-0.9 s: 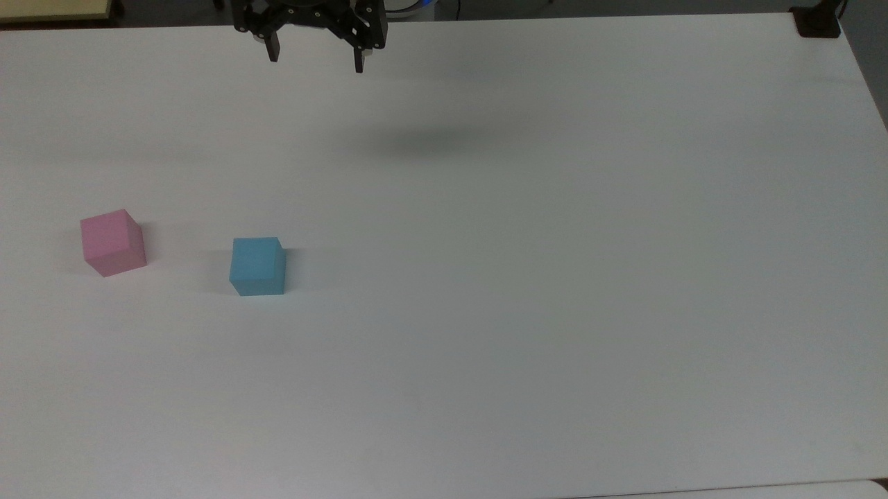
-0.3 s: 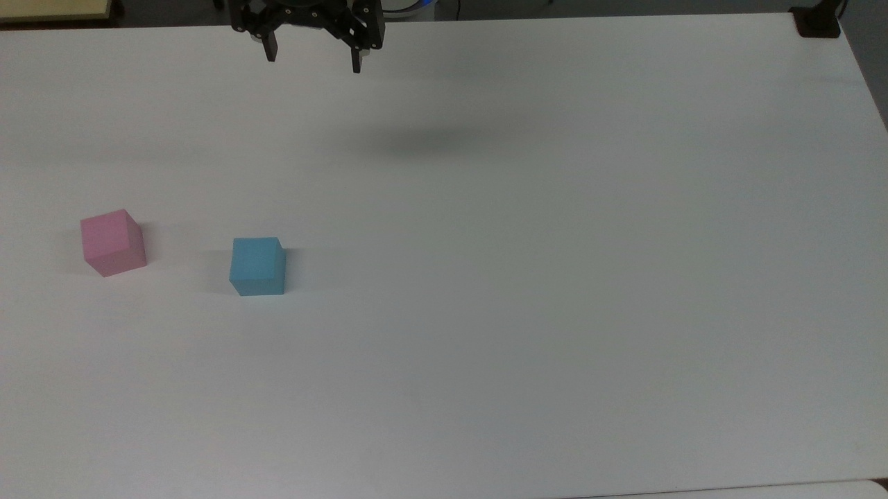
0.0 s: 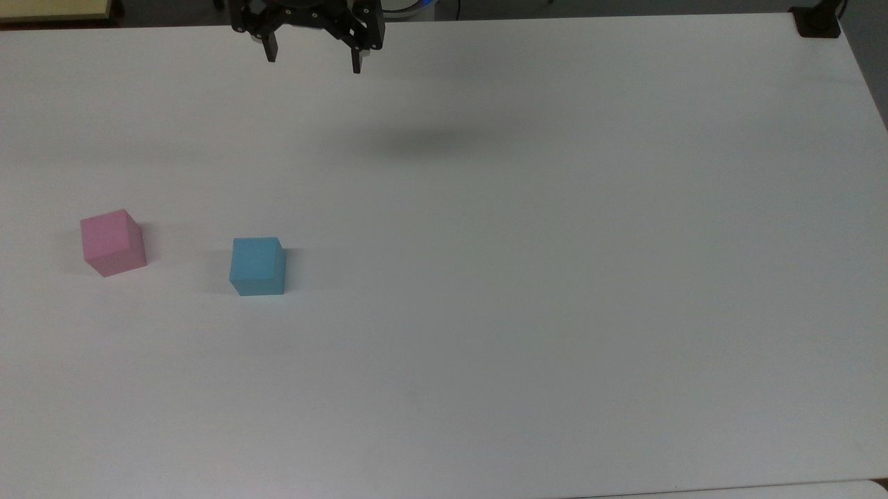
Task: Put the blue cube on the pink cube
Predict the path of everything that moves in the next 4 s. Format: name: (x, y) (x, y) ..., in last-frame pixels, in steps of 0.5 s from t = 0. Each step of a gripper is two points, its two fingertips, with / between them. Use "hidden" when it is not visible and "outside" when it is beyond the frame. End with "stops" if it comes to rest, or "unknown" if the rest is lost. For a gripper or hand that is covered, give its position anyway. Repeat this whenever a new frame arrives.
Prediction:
blue cube: (258, 266) (258, 266) (258, 266) (258, 266) (242, 269) (155, 237) (102, 223) stops
gripper: (275, 57)/(352, 67) (229, 113)/(304, 119) (209, 210)/(275, 216) (226, 248)/(289, 253) (226, 256)/(264, 260) (127, 215)/(167, 218) (72, 208)/(115, 209) (52, 209)/(125, 210) (71, 186)/(151, 188)

